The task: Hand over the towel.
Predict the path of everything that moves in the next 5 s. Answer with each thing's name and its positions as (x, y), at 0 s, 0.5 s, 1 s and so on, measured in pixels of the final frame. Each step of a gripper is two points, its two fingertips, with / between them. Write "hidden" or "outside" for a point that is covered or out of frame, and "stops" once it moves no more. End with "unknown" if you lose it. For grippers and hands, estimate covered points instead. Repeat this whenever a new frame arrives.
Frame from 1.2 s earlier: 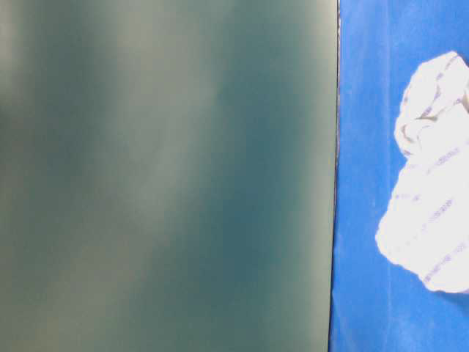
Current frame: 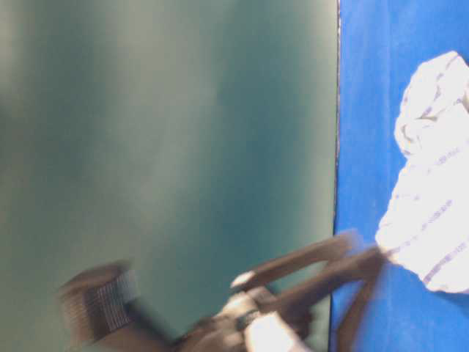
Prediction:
white towel with blue stripes: (438, 183) (433, 187) (377, 168) (277, 154) (170, 211) (172, 209) (170, 221) (177, 274) (182, 281) (167, 230) (133, 122)
left gripper: (390, 253)/(356, 238) (446, 232)/(436, 218) (367, 221)/(365, 212) (198, 229)/(194, 227) (86, 274)/(80, 273) (88, 273)/(82, 271) (89, 273)/(83, 271) (88, 275)/(82, 273) (94, 275)/(86, 272) (88, 290)/(80, 286) (70, 318)/(62, 314)
right gripper: outside outside outside outside outside outside (133, 148)/(149, 140) (161, 259)/(170, 240) (172, 271)/(176, 257) (156, 216)/(159, 210) (114, 105)/(119, 99)

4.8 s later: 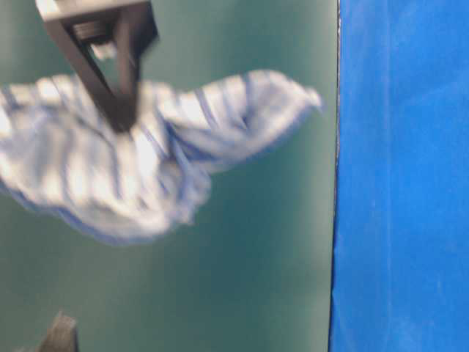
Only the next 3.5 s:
white towel with blue stripes: (139, 150) (123, 73) (242, 111) (362, 148) (433, 169) (435, 166) (437, 163) (438, 161)
left gripper: (70, 318)/(62, 314) outside outside outside outside outside outside (79, 351)/(72, 348)
right gripper: (123, 132)/(128, 126) (98, 57)/(103, 51) (232, 95)/(232, 91) (365, 133)/(362, 132) (400, 144)/(392, 142) (291, 114)/(281, 110) (182, 84)/(169, 78) (117, 66)/(103, 59)

